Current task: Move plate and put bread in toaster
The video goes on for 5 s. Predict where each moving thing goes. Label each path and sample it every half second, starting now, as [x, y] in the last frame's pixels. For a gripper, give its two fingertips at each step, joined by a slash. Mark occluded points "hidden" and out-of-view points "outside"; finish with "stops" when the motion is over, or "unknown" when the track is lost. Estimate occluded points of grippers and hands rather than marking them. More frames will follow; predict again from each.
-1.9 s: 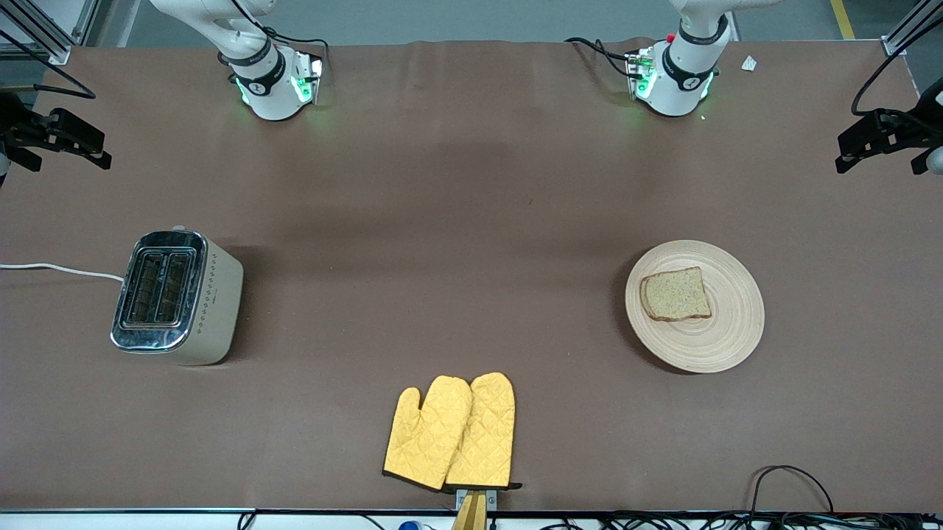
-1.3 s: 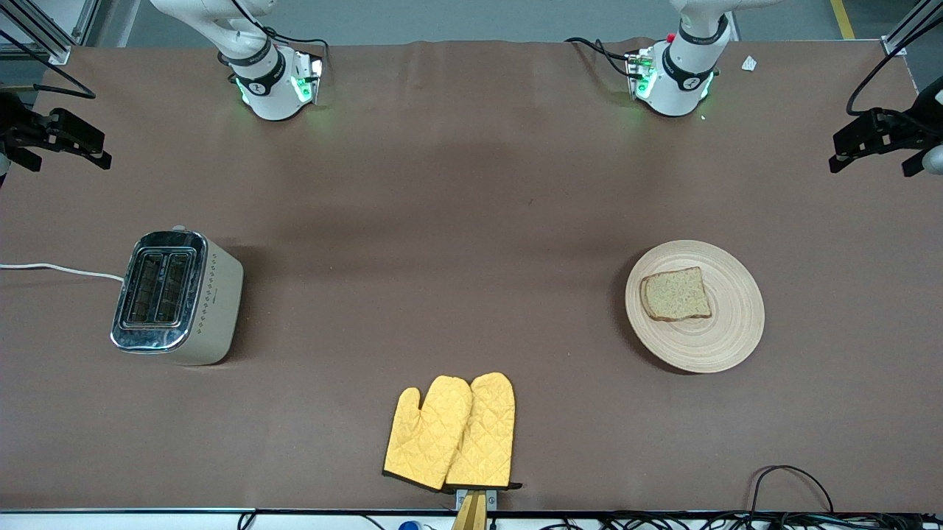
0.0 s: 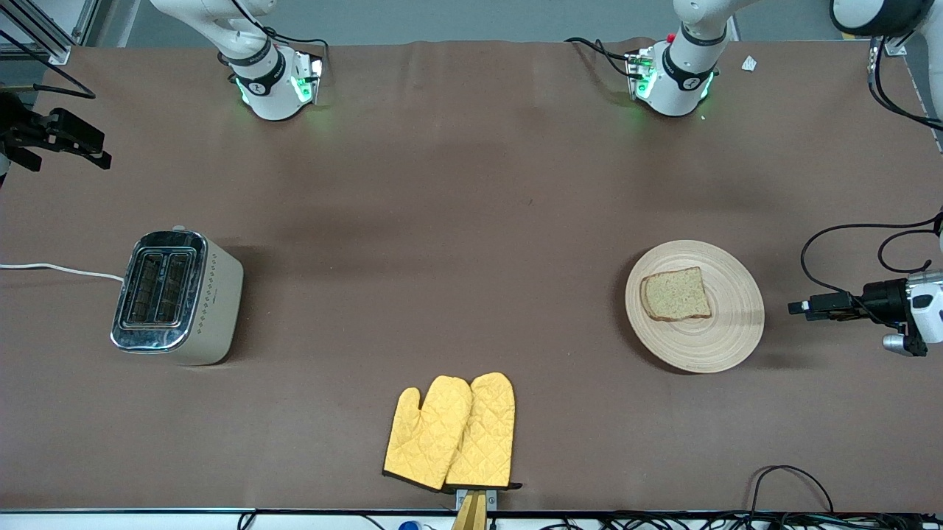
round wooden plate: [694, 306] [694, 306] [694, 306] [688, 306] [668, 308] [614, 313] [553, 315] [486, 302] [446, 296] stops
slice of bread: [676, 294] [676, 294] [676, 294] [669, 294] [649, 294] [595, 298] [535, 301] [471, 289] [433, 285] stops
robot's left gripper: [790, 310]/[806, 316] [766, 316]/[775, 324] [753, 308]/[758, 314] [752, 308]/[753, 309] [737, 318]/[738, 319] [704, 328]/[705, 329] [617, 326]/[619, 328] [544, 313]/[545, 315] [501, 306]/[503, 308] [505, 307]/[514, 315] [574, 328]/[589, 339]
robot's right gripper: [42, 165]/[107, 163] [42, 165]/[107, 163] [42, 165]/[107, 163] [42, 165]/[107, 163] [42, 165]/[107, 163] [44, 164]/[108, 162] [94, 177]/[149, 177] [232, 253]/[275, 260] [274, 270]/[311, 280] [344, 265]/[381, 278] [368, 273]/[404, 282]

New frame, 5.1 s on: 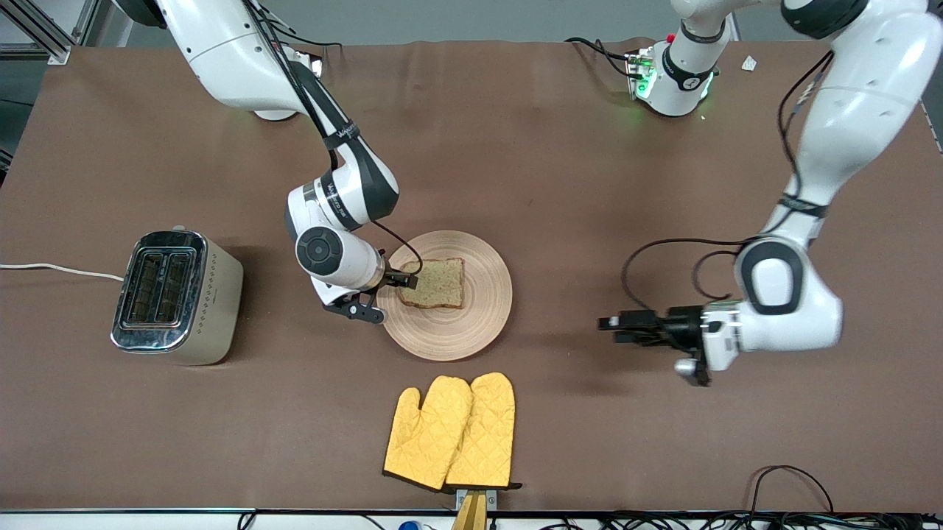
slice of bread: [432, 283] [432, 283] [432, 283] [433, 284] [433, 284] [430, 284] [369, 279] [307, 274] [236, 270] [163, 268] [120, 283]
robot's left gripper: [597, 325]/[611, 337] [697, 312]/[723, 326] [729, 268]/[772, 278] [739, 219]/[794, 221] [805, 210]/[874, 201] [804, 177]/[873, 171] [803, 165]/[867, 160] [800, 165]/[863, 160] stops
robot's right gripper: [371, 274]/[406, 283] [382, 277]/[403, 282] [392, 274]/[413, 278] [399, 275]/[409, 277] [402, 276]/[407, 277] [403, 276]/[404, 276] [374, 259]/[375, 259] [304, 257]/[306, 257] [221, 249]/[222, 249] [144, 247]/[145, 247] [106, 267]/[107, 268]

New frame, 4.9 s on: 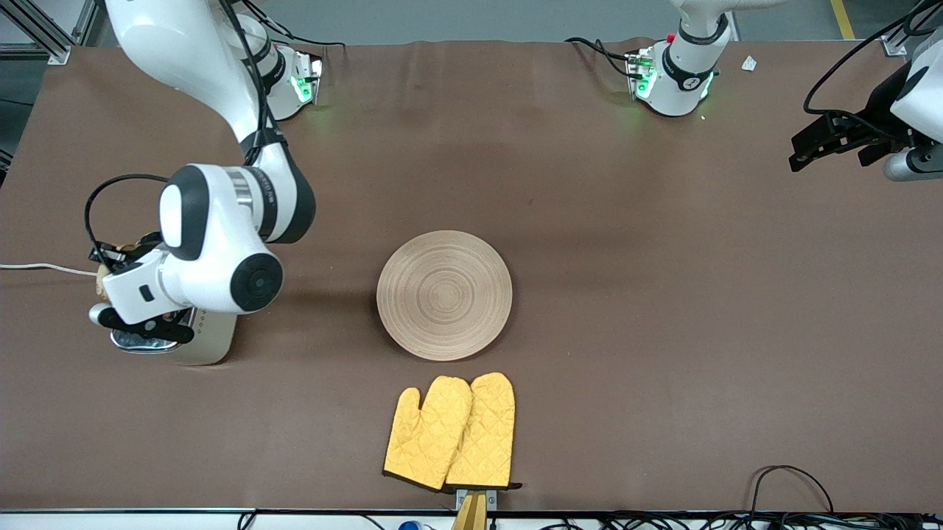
slice of bread: [119, 280] [121, 293] [120, 283] [123, 281] [126, 279] [138, 282] [157, 289] [167, 289] stops
robot's right gripper: [110, 261]/[112, 261] [110, 281]/[111, 281] [104, 266]/[106, 267] [105, 257]/[106, 257] [111, 261]/[113, 261] [124, 271]/[125, 272] [146, 285]/[153, 287] [101, 266]/[152, 283] [67, 245]/[125, 261] [11, 212]/[74, 220] [30, 179]/[87, 184]

